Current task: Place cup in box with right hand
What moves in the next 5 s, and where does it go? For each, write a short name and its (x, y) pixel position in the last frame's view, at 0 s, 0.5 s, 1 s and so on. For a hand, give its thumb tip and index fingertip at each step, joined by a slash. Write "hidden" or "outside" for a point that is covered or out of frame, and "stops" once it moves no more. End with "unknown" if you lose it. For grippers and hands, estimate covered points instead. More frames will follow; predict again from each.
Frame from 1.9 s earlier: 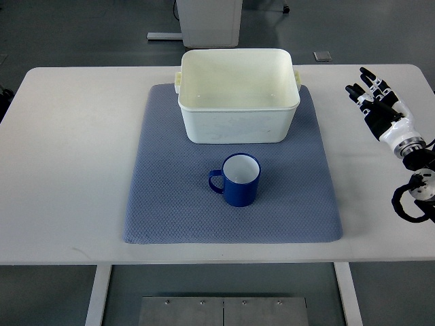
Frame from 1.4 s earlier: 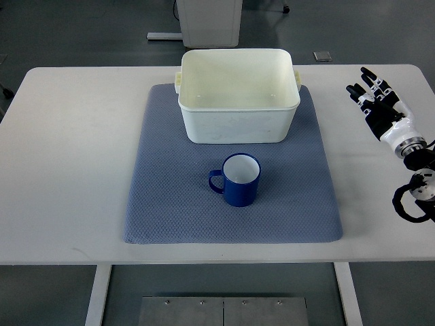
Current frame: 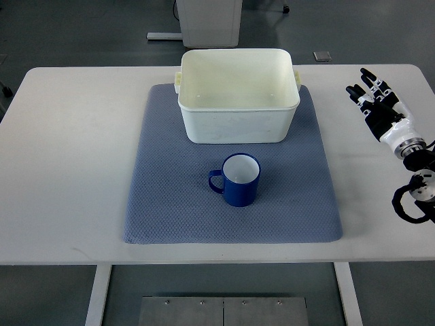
right robot hand: (347, 88)/(362, 69) (350, 87)/(366, 66) (350, 93)/(364, 72) (358, 98)/(375, 75) (365, 106)/(381, 81) (372, 107)/(390, 81) (375, 117)/(391, 91) (378, 121)/(395, 96) (382, 125)/(398, 98) (380, 136)/(393, 105) (372, 148)/(383, 114)

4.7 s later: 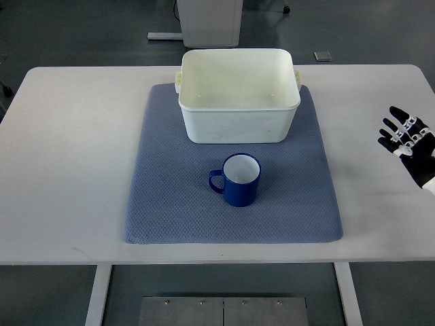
right robot hand: (379, 140)/(391, 108) (367, 154)/(377, 119) (354, 169)/(364, 129) (342, 183)/(350, 140) (321, 186)/(328, 141) (301, 188)/(306, 143) (282, 191)/(286, 144) (267, 195)/(270, 147) (255, 195)/(257, 146) (247, 196)/(247, 147) (242, 195)/(243, 146)

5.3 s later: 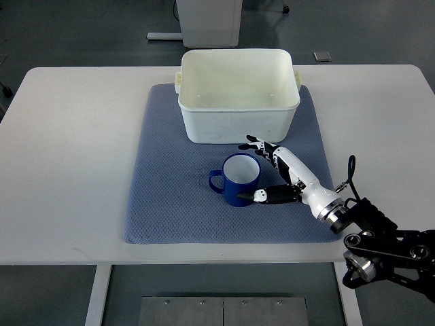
blue mug: (239, 179) (239, 179) (239, 179) (239, 179) (239, 179) (238, 180) (237, 181) (235, 181) (232, 178) (233, 177) (240, 160)
right robot hand: (238, 195)/(239, 147) (236, 194)/(237, 146) (234, 196)/(234, 149) (233, 200)/(234, 154) (232, 201)/(234, 155) (231, 201)/(233, 157) (229, 200)/(232, 159) (226, 199)/(231, 160) (224, 197)/(228, 157) (225, 196)/(229, 156) (231, 180)/(237, 138)

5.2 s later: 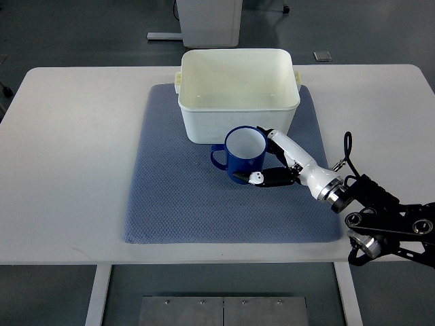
blue mug: (243, 154) (243, 128) (238, 95) (232, 78) (227, 69) (222, 61) (222, 57) (229, 59) (235, 61) (237, 64) (244, 84)
right robot hand: (233, 174)/(239, 132) (233, 148)/(240, 103) (227, 118)/(236, 69) (221, 99)/(230, 51) (215, 88)/(224, 44) (211, 78)/(220, 37) (212, 74)/(220, 35) (219, 74)/(228, 37) (225, 76)/(234, 40) (228, 79)/(236, 42) (229, 82)/(235, 43)

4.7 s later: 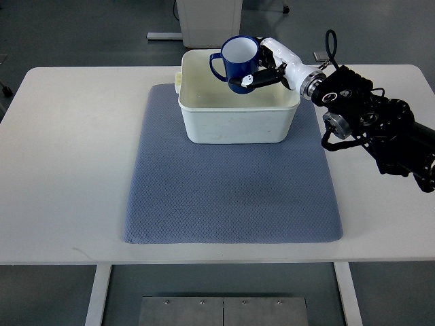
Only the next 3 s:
blue mug: (238, 65) (248, 96) (254, 114) stops
right robot hand: (230, 81)/(237, 43) (229, 82)/(234, 42) (228, 82)/(230, 42) (226, 65)/(233, 25) (234, 58)/(242, 21) (273, 57)/(284, 27) (313, 55)/(325, 33)

